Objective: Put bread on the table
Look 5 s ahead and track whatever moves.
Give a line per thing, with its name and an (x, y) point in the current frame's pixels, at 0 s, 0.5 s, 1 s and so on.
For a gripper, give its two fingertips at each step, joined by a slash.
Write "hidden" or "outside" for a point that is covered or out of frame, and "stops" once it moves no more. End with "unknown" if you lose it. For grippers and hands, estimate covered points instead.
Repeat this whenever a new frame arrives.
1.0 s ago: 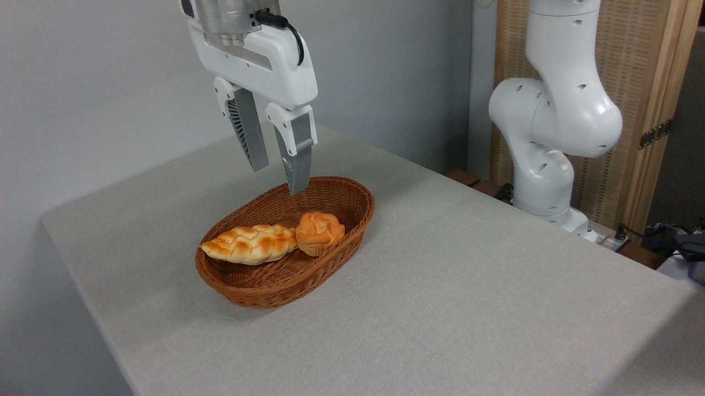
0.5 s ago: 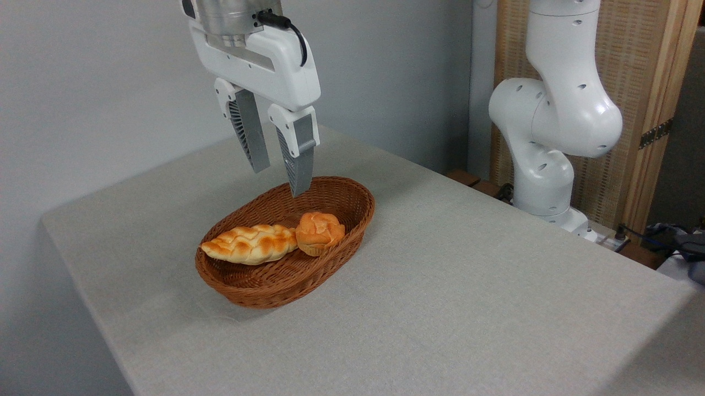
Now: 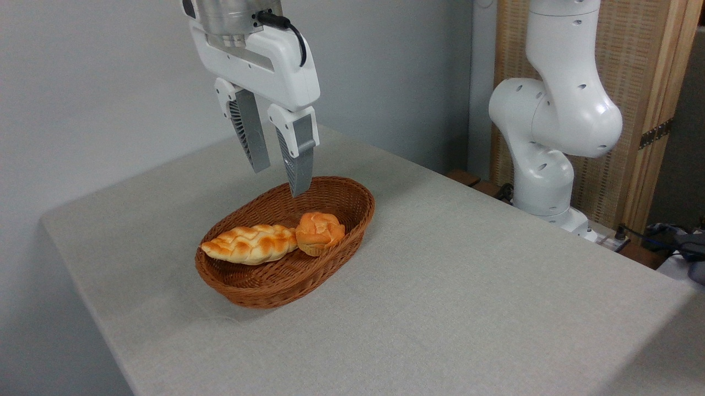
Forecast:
robot gripper: (300, 195)/(262, 169) (300, 195)/(262, 169) (298, 193)/(261, 169) (295, 192)/(259, 167) (272, 196)/(241, 170) (249, 215)/(227, 188) (246, 239)/(233, 212) (249, 254)/(239, 226) (247, 255)/(238, 229) (245, 253)/(238, 230) (244, 250)/(238, 231)

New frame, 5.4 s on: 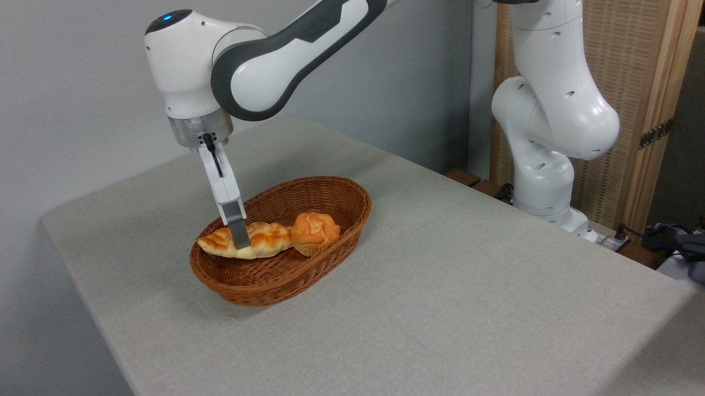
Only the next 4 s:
braided golden bread loaf: (247, 240) (248, 229) (253, 219) (274, 227) (296, 241) (294, 319) (291, 359) (292, 364) (292, 367)
robot gripper: (242, 248)/(238, 232) (245, 235)/(239, 220) (252, 222)/(243, 209) (276, 231)/(264, 216) (300, 246)/(284, 229) (318, 254)/(290, 231) (310, 241)/(276, 216) (286, 216)/(252, 192) (272, 200)/(238, 177)

